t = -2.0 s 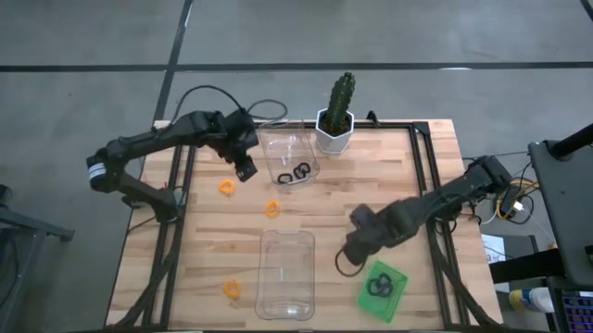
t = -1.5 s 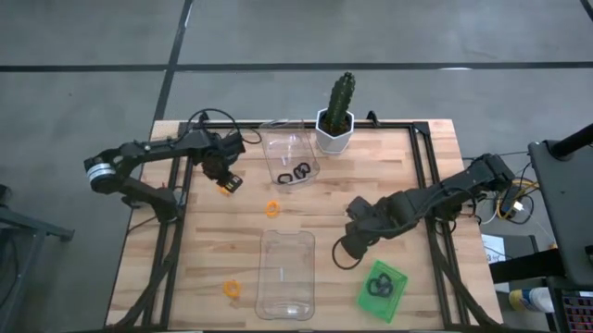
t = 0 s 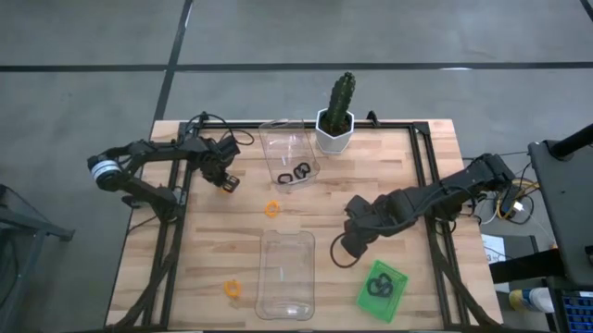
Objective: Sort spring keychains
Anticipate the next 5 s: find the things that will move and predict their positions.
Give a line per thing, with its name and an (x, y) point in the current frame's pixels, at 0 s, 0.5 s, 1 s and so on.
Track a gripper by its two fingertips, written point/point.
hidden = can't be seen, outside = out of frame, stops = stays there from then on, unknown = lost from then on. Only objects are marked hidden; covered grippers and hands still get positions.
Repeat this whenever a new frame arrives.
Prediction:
orange spring keychain: (227, 186) (234, 177) (255, 188) (273, 226) (290, 268) (286, 267) (284, 264) stops
robot's left gripper: (220, 182)/(222, 183) (228, 176)/(228, 176) (249, 183)/(249, 183) (276, 227)/(276, 227) (286, 259)/(286, 259) (280, 261)/(280, 262) (280, 256)/(282, 263) (245, 267)/(249, 273) (224, 278)/(228, 283) (224, 278)/(229, 282) (226, 279)/(233, 286)
robot's right gripper: (354, 234)/(361, 226) (352, 231)/(359, 223) (350, 222)/(357, 214) (352, 214)/(358, 205) (370, 209)/(375, 199) (370, 209)/(374, 199) (369, 209)/(374, 198) stops

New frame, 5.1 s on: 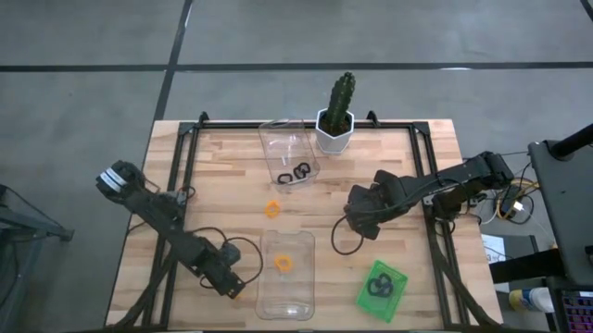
orange spring keychain: (237, 292) hidden (240, 263) (262, 255) (288, 268) (293, 278) stops
robot's left gripper: (226, 280)/(233, 287) (226, 282)/(228, 285) (226, 276)/(226, 276) (259, 243)/(259, 243) (282, 259)/(282, 259) (286, 269)/(287, 272) (281, 249)/(284, 256) (254, 201)/(260, 204) (255, 198)/(261, 202) (263, 203)/(268, 207) (266, 205)/(266, 206)

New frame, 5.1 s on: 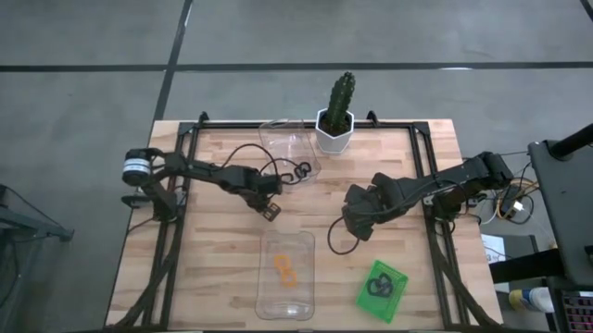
orange spring keychain: (271, 209) (276, 233) (281, 258) (286, 282) (286, 273) stops
clear plastic container: (285, 275) (285, 275) (285, 275) (285, 275) (273, 275) stops
robot's left gripper: (265, 205)/(265, 205) (267, 200)/(267, 200) (277, 244)/(277, 244) (280, 273)/(280, 273) (284, 263)/(286, 268) (293, 237)/(294, 243) (259, 214)/(259, 218) (242, 209)/(241, 213) (235, 211)/(234, 215) stops
robot's right gripper: (359, 211)/(364, 201) (359, 211)/(364, 201) (360, 211)/(364, 201) (359, 211)/(364, 201) (359, 211)/(364, 202) (346, 219)/(349, 211) (355, 205)/(355, 203) (370, 206)/(370, 205) (378, 215)/(378, 213) stops

